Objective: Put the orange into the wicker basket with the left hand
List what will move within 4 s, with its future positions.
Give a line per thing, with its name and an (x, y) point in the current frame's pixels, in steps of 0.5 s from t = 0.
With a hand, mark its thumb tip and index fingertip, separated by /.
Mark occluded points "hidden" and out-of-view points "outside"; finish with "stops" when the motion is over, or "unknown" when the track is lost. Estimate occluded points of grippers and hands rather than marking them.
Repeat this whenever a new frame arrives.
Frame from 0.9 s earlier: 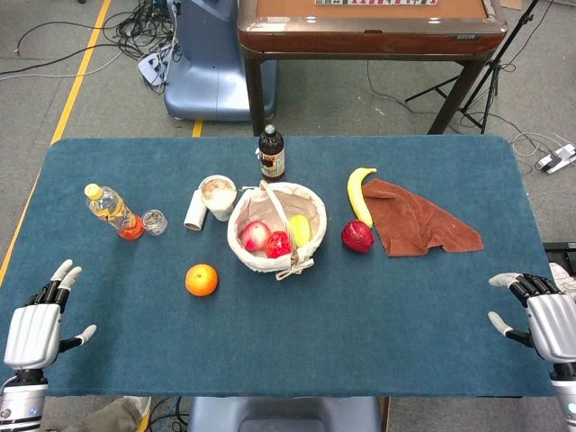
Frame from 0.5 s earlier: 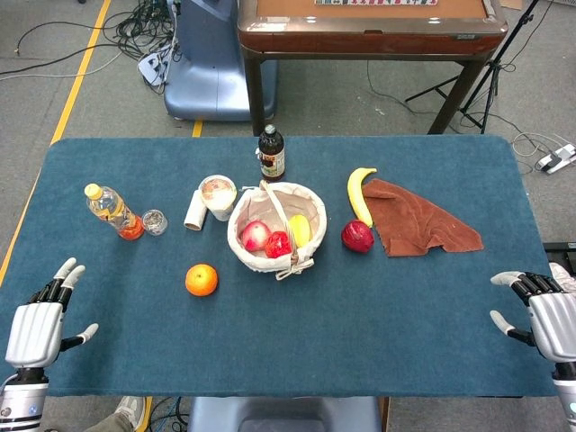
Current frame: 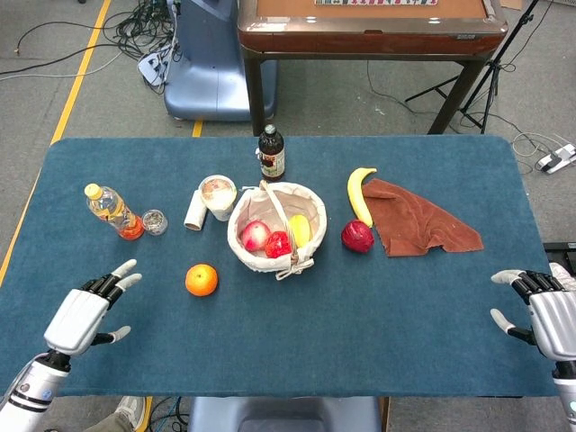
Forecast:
orange: (202, 280) (202, 280) (202, 280) (202, 280) (199, 276) (207, 263) (230, 248) (257, 222) (275, 217)
left hand: (129, 328)/(140, 276) (157, 321)/(181, 277) (176, 302)/(201, 261) (186, 298)/(209, 263) (188, 293)/(205, 259) (199, 280)/(210, 244) (223, 266)/(232, 228) (231, 254)/(241, 204) (181, 264)/(185, 210)

